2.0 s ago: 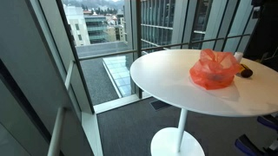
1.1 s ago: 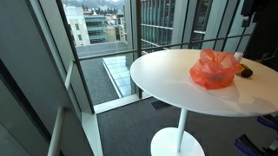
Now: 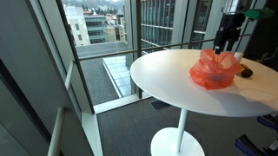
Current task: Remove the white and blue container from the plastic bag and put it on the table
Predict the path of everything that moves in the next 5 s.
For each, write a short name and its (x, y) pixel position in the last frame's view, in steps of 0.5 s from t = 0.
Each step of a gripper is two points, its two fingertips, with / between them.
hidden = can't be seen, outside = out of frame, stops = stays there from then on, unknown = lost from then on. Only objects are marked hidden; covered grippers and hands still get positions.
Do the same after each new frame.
gripper: (229, 51)/(218, 54) (228, 55)/(217, 58) (224, 61)/(214, 64) (223, 61)/(213, 64) (224, 58)/(213, 61) (224, 57)/(213, 60) (223, 57)/(213, 59) (223, 57)/(213, 60) (228, 60)/(218, 63) (232, 65)/(221, 67) (227, 68)/(217, 71)

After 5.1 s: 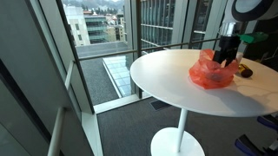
white and blue container: (215, 76) (214, 76) (213, 76) (213, 76) (213, 76) (213, 76) (213, 75) (217, 65) (220, 55) (228, 46) (243, 45)
gripper: (226, 68)/(216, 72) (223, 71)/(213, 75) (222, 73)/(212, 77) (222, 73)/(212, 77) (222, 74)/(213, 77) (220, 76)/(213, 78) (221, 75)/(214, 78) (224, 65)/(217, 67) (225, 52)/(217, 54) (238, 43)/(231, 44) (256, 42)/(249, 43)

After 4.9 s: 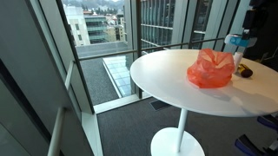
white and blue container: (240, 41) (250, 58) (251, 72) (252, 77) (252, 82) stops
gripper: (252, 39)/(245, 40) (263, 57)/(256, 58) (262, 71)/(254, 73) (262, 77)/(254, 78) (263, 78)/(253, 80) (261, 68)/(249, 70) (250, 56)/(238, 57) (240, 48)/(229, 50) (242, 36)/(230, 38) (246, 33)/(234, 35) (246, 33)/(234, 35)

